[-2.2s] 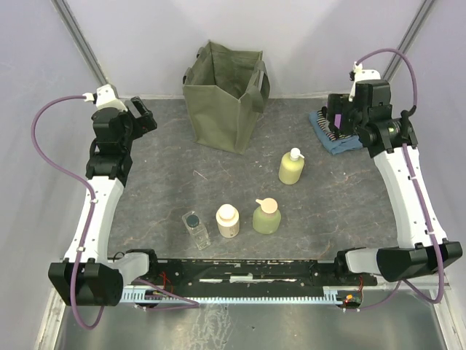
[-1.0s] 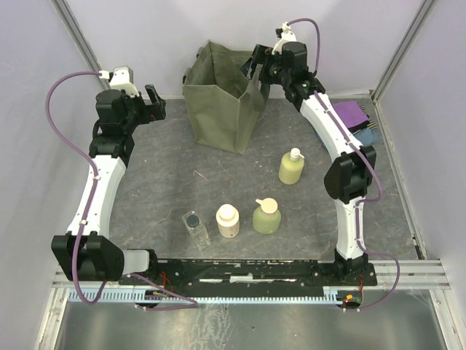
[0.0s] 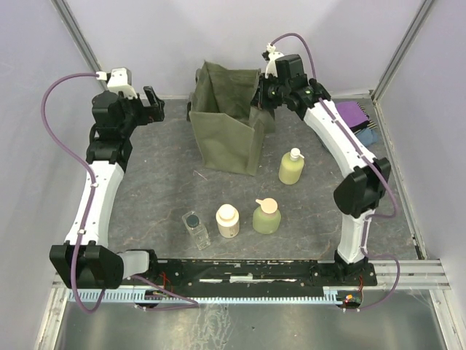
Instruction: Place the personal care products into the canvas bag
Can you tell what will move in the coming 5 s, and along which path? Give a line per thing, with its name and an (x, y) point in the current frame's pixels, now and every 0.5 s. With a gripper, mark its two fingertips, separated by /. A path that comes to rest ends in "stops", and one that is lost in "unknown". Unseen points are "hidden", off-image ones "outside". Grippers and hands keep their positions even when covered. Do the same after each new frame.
olive canvas bag: (229, 118) (232, 145) (234, 152) stops
yellow pump bottle: (291, 167) (291, 167) (291, 167) (291, 167) (291, 167) (291, 167) (291, 167) (292, 168) (303, 162) (304, 122) (287, 97)
robot's left gripper: (136, 103)/(162, 101) (160, 91)/(186, 94) (175, 115)/(200, 120) (177, 126)/(201, 131) (181, 127)/(205, 131) (183, 128)/(206, 132) (183, 128)/(206, 132) stops
robot's right gripper: (252, 104)/(252, 104) (257, 134)/(257, 134) (255, 137)/(278, 130) (299, 130)/(327, 128) (295, 161)/(319, 159) (288, 158)/(308, 154) (289, 158)/(299, 154) (291, 157)/(299, 155) (300, 153)/(308, 150) (309, 106)/(319, 103) (290, 85)/(299, 82)

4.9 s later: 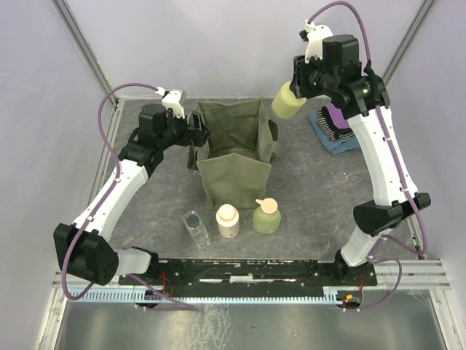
yellow pump bottle: (290, 99) (266, 84) (248, 102) (246, 142) (245, 146) (246, 149) stops
robot's left gripper: (187, 128)/(210, 132) (187, 128)/(209, 131) (194, 130)/(202, 131) (198, 132)/(198, 132) stops
robot's right gripper: (291, 86)/(301, 83) (269, 62)/(278, 58) (246, 89)/(254, 85) (240, 125)/(247, 120) (239, 138)/(246, 133) (240, 137)/(247, 133) (241, 139)/(247, 135) (235, 134)/(256, 122) (258, 113)/(285, 100) (277, 195)/(298, 178) (272, 226)/(288, 207)

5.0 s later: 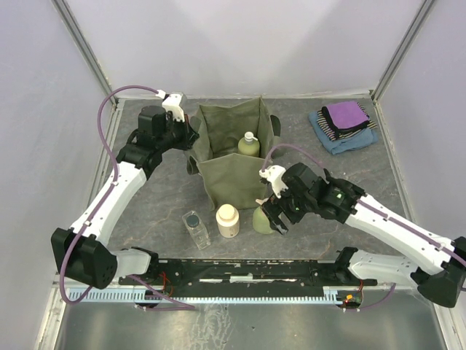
green pump bottle: (267, 217) (267, 217) (272, 217) (277, 210) (265, 171) (236, 136) (223, 117) (233, 142) (229, 148) (226, 153) (225, 155)
robot's right gripper: (271, 227)/(287, 207) (262, 220)/(276, 200) (264, 214)/(271, 203) (276, 205)/(285, 193) (269, 170)/(280, 157) (237, 129)/(248, 113) (222, 113)/(233, 98) (221, 130)/(231, 119) (215, 135)/(224, 124) (215, 145)/(224, 135) (217, 151)/(226, 141)

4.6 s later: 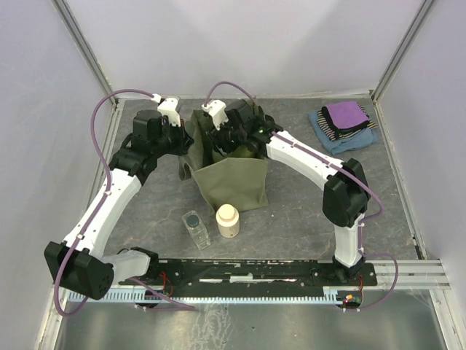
robot's right gripper: (216, 148)/(225, 138) (218, 151)/(226, 142) (214, 139)/(230, 123) (231, 122)/(253, 103) (239, 182)/(256, 159) (235, 209)/(248, 184) (236, 188)/(253, 160) (227, 218)/(237, 190) (226, 223)/(236, 199) (219, 225)/(227, 205) (221, 227)/(228, 208)

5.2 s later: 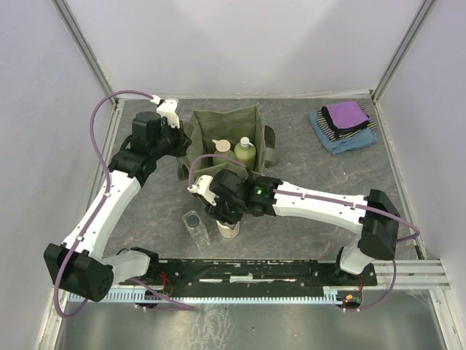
cream white bottle: (228, 221) (232, 219) (235, 190) (244, 152) (243, 140) (246, 149) (253, 156) (253, 161) hidden hidden hidden
robot's right gripper: (222, 223)/(228, 210) (229, 223)/(234, 209) (230, 189)/(237, 173) (235, 137)/(245, 120) (232, 117)/(243, 102) (231, 153)/(241, 141) (247, 155)/(259, 147) (247, 165)/(259, 158) (244, 175)/(255, 168) (244, 179)/(254, 172) (241, 171)/(257, 160)

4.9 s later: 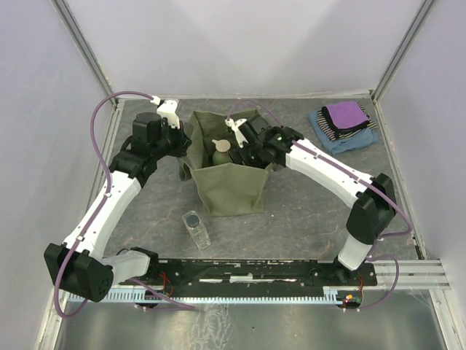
clear bottle with dark cap: (197, 230) (197, 230) (197, 230) (197, 230) (197, 230) (197, 230) (197, 230) (197, 231) (207, 232) (219, 212) (228, 147)
robot's right gripper: (242, 176)/(256, 165) (236, 152)/(259, 134) (203, 197)/(220, 172) (194, 216)/(212, 197) (185, 219)/(205, 203) (185, 230)/(204, 214) (184, 233)/(201, 218) (189, 233)/(200, 222) (197, 233)/(207, 222) (218, 217)/(227, 203) (238, 142)/(252, 132)

